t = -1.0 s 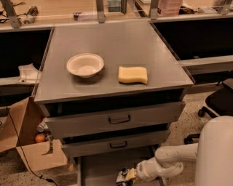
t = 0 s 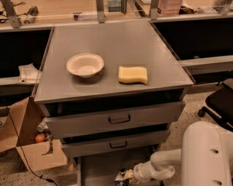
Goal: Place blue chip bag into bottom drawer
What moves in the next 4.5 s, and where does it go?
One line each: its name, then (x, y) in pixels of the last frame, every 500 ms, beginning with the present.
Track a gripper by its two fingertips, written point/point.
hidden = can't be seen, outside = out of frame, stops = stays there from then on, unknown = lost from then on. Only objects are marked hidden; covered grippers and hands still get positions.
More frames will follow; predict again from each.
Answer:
blue chip bag: (123, 179) (120, 178) (119, 176) (119, 176) (122, 177) (123, 179) (123, 179) (123, 179) (115, 181) (107, 182)
gripper: (123, 178)/(127, 183) (121, 177)/(125, 181) (120, 174)/(123, 179) (120, 174)/(123, 178) (122, 176)/(126, 180) (123, 178)/(127, 183) (124, 178)/(127, 183) (123, 179)/(127, 183) (120, 175)/(133, 185) (117, 171)/(138, 185)

